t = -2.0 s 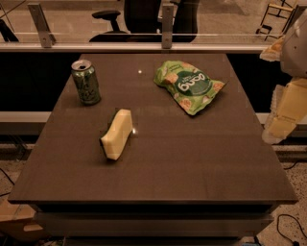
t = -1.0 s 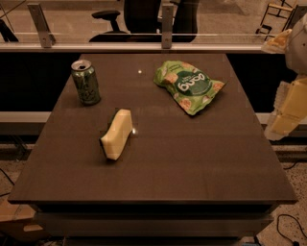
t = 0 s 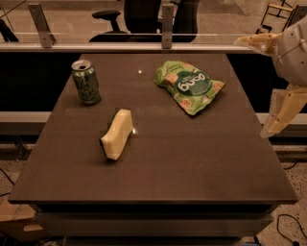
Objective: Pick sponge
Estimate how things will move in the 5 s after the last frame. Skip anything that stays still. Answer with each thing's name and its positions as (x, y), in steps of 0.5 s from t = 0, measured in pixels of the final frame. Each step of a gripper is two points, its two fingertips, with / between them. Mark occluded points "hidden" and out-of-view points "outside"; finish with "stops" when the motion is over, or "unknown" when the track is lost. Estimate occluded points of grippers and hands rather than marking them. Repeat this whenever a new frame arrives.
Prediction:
robot gripper with yellow fingers: (234, 43)/(263, 136) (231, 43)/(261, 137) (228, 43)/(259, 138) (221, 45)/(250, 139) (204, 47)/(228, 141) (184, 46)/(216, 135) (160, 50)/(204, 131) (146, 57)/(195, 132) (133, 67)/(187, 136) (119, 78)/(179, 141) (106, 89)/(173, 146)

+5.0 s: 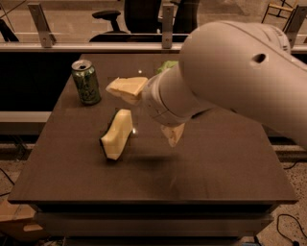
yellow and green sponge: (117, 134) (117, 134) (117, 134) (117, 134) (117, 134) (117, 134) (117, 134) (118, 135) (123, 137) (129, 135) (136, 127)
robot gripper with yellow fingers: (106, 89)/(173, 146) (97, 89)/(168, 139) (91, 92)/(164, 136) (90, 97)/(163, 138) (93, 102)/(164, 143) (97, 107)/(163, 147) (102, 111)/(159, 147) (108, 116)/(145, 140) (118, 120)/(134, 131) (125, 118)/(140, 130) (135, 111)/(148, 124)

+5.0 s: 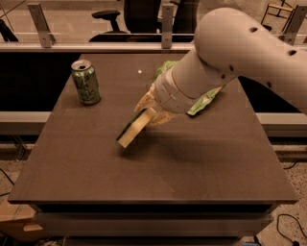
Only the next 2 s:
yellow and green sponge: (136, 127) (142, 114) (146, 97) (152, 86) (161, 78)
robot gripper with yellow fingers: (135, 111)/(148, 124) (141, 97)/(154, 113) (147, 81)/(160, 98) (154, 69)/(166, 87) (164, 60)/(175, 80)

